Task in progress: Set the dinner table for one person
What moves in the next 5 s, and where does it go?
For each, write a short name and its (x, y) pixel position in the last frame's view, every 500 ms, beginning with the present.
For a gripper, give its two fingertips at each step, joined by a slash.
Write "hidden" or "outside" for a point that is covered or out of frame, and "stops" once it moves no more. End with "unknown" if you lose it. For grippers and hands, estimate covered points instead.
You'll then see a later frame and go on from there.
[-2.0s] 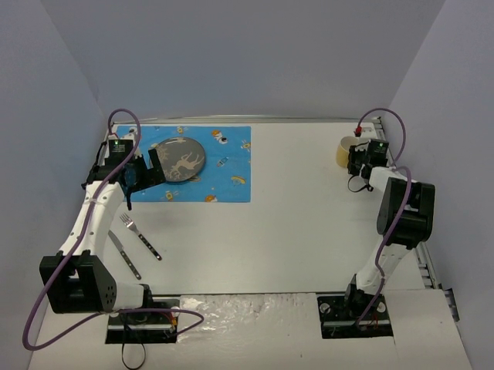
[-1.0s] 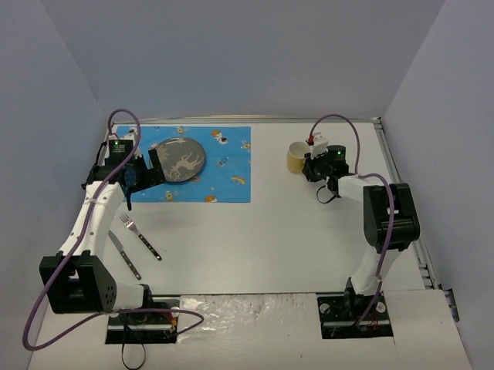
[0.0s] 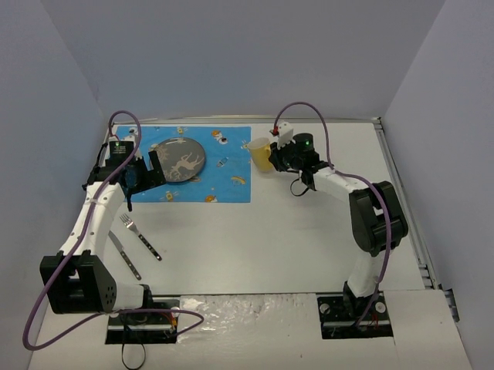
yellow mug: (262, 154) (252, 146) (246, 130) (241, 122) (237, 121) (237, 124) stops
robot's left gripper: (134, 191)/(163, 181) (134, 191)/(162, 182) (132, 191)/(161, 182) (135, 191)/(164, 183) (136, 192)/(165, 184) (137, 192)/(166, 184) (137, 193)/(166, 185) (133, 194)/(162, 185) (131, 229)/(157, 214) (138, 244)/(158, 229) (143, 238)/(148, 234)
robot's right gripper: (270, 158)/(273, 156) (261, 149)/(264, 147) (253, 135)/(256, 134) (248, 130)/(251, 128) (243, 127)/(246, 125) (242, 134)/(245, 132) (242, 143)/(251, 138) (254, 143)/(275, 134) (275, 161)/(301, 157) (277, 189)/(301, 184) (276, 193)/(301, 188)

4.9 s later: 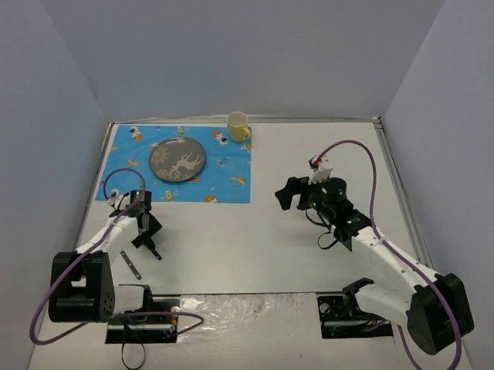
black-handled fork: (140, 237) (143, 211) (137, 172) (128, 162) (129, 166) stops
black-handled knife: (123, 253) (123, 253) (123, 253) (123, 253) (123, 253) (123, 253) (123, 253) (123, 253) (123, 252) (125, 245) (143, 238)
robot's left gripper: (141, 241)/(151, 232) (144, 236)/(147, 234) (138, 169)/(141, 169) (125, 162)/(129, 162) (127, 170)/(130, 170) (128, 173)/(133, 173) (105, 165)/(127, 161) (100, 225)/(123, 207) (110, 241)/(129, 224) (115, 234)/(126, 224) (133, 227)/(144, 217)
robot's right gripper: (276, 193)/(300, 187) (276, 193)/(301, 188) (276, 197)/(299, 191) (272, 204)/(294, 197) (270, 205)/(292, 198) (270, 205)/(292, 198) (271, 204)/(293, 195) (270, 204)/(292, 194) (268, 207)/(289, 194) stops

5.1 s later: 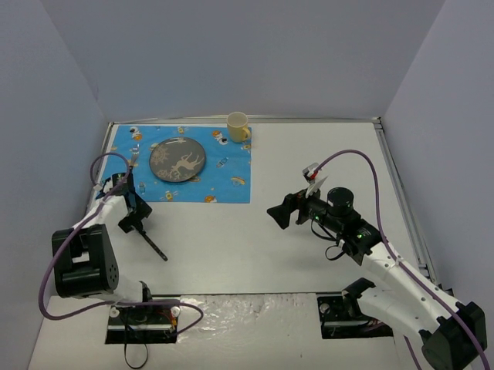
black-handled knife: (145, 237) (145, 237) (147, 237) (167, 216) (217, 161) (225, 162) stops
robot's left gripper: (132, 227)/(144, 217) (139, 252)/(152, 238) (144, 250)/(148, 246) (164, 226)/(168, 225) (215, 168)/(219, 167) (222, 172)/(225, 173) (223, 175)/(226, 175) (221, 175)/(229, 175) (200, 150)/(225, 149) (127, 180)/(163, 176) (100, 221)/(136, 212)
robot's right gripper: (268, 210)/(289, 196) (268, 210)/(288, 197) (269, 211)/(290, 198) (271, 211)/(293, 199) (277, 203)/(302, 192) (283, 201)/(310, 193) (285, 203)/(313, 195) (286, 203)/(313, 195) (301, 189)/(332, 182) (342, 181)/(379, 181) (358, 194)/(395, 198)

